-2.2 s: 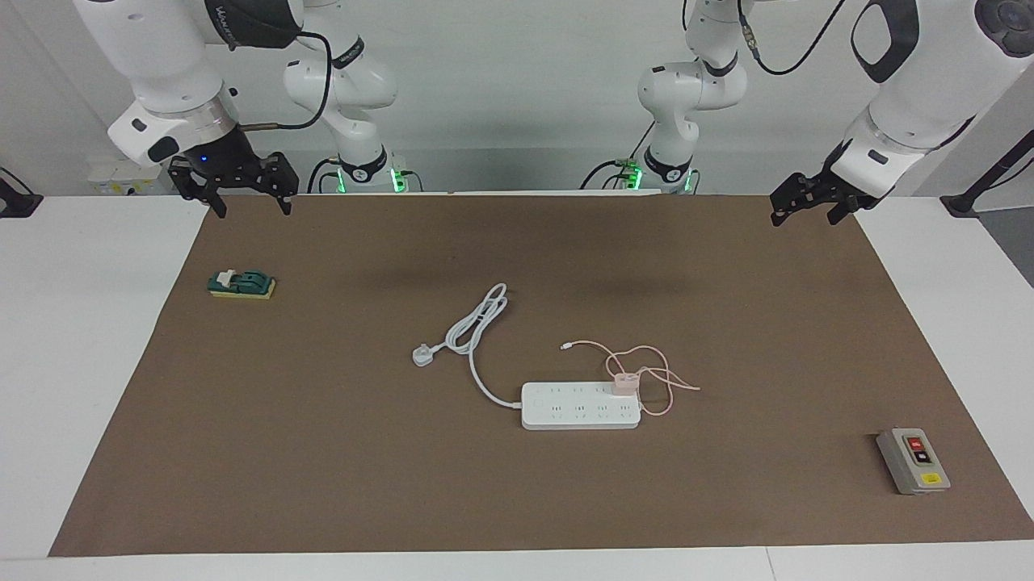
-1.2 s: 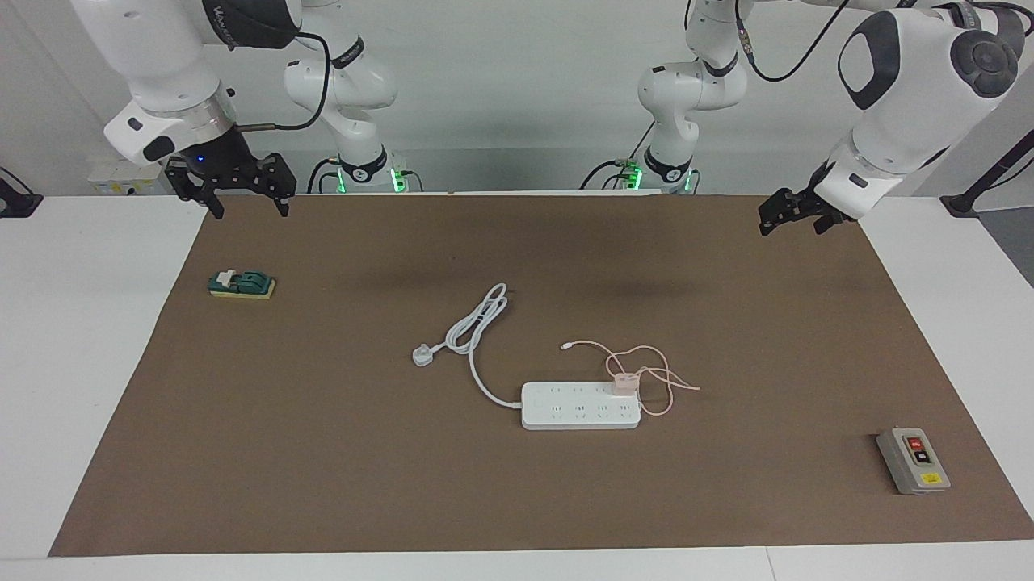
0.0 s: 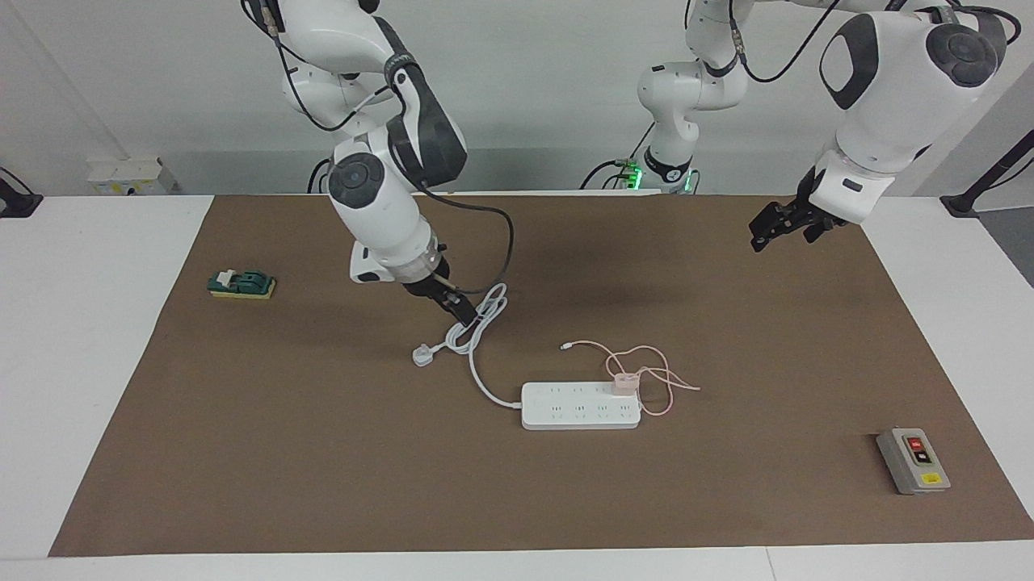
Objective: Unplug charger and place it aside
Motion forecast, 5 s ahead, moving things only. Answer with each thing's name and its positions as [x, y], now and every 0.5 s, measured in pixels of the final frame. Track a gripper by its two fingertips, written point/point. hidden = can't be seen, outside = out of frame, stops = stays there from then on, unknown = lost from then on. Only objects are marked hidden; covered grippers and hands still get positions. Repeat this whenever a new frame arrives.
pink charger with cable: [625, 384] [625, 384] [625, 384] [625, 384] [625, 384] [625, 384] [625, 384] [624, 383] [624, 382] [624, 382] [679, 363]
robot's left gripper: [760, 246]/[808, 237] [739, 312]/[765, 278] [694, 357]/[694, 312] [653, 386]/[643, 342] [633, 385]/[625, 343] [629, 391]/[619, 349] [629, 394]/[620, 354] [625, 391]/[622, 377] [625, 391]/[622, 377] [626, 390]/[622, 377] [682, 378]/[678, 364]
robot's right gripper: [436, 297]/[468, 323] [520, 338]/[538, 374] [540, 364]/[551, 405] [538, 376]/[549, 418] [538, 381]/[549, 423] stops

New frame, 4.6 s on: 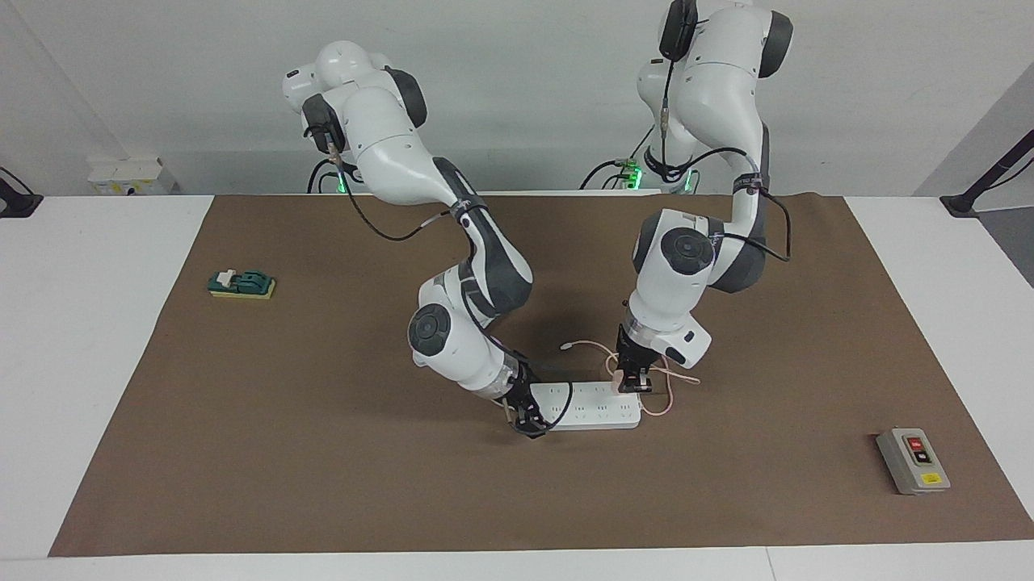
pink charger with cable: [624, 382] [701, 355] [826, 303] [842, 297] [840, 346] stops
robot's left gripper: [628, 389]/[624, 375] [712, 362]/[709, 347] [830, 310]/[830, 296] [869, 283]/[871, 271] [850, 290]/[865, 255] [801, 260]/[838, 240] [765, 226]/[815, 221] [747, 188]/[801, 186] [749, 198]/[804, 197] stops
robot's right gripper: [537, 387]/[546, 427] [537, 387]/[546, 427] [532, 384]/[541, 428] [479, 349]/[493, 393] [353, 307]/[381, 336] [284, 298]/[331, 309] [209, 253]/[271, 250] [201, 210]/[262, 208] [207, 210]/[268, 207] [214, 210]/[274, 207] [219, 210]/[278, 206]

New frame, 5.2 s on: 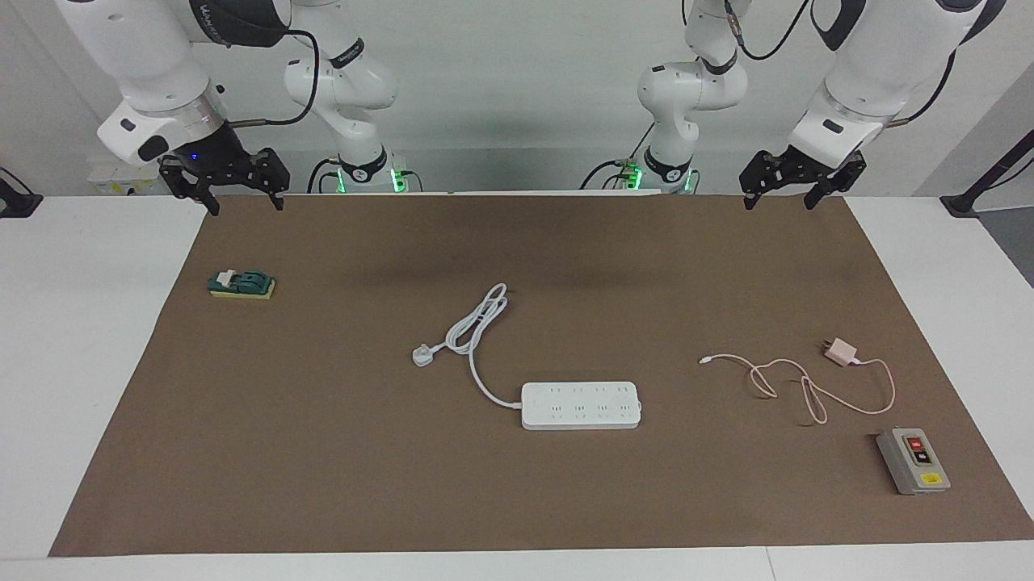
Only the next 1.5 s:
robot's left gripper: [752, 204]/[807, 203] [760, 206]/[815, 203] [773, 210]/[826, 206] [773, 209]/[826, 205]

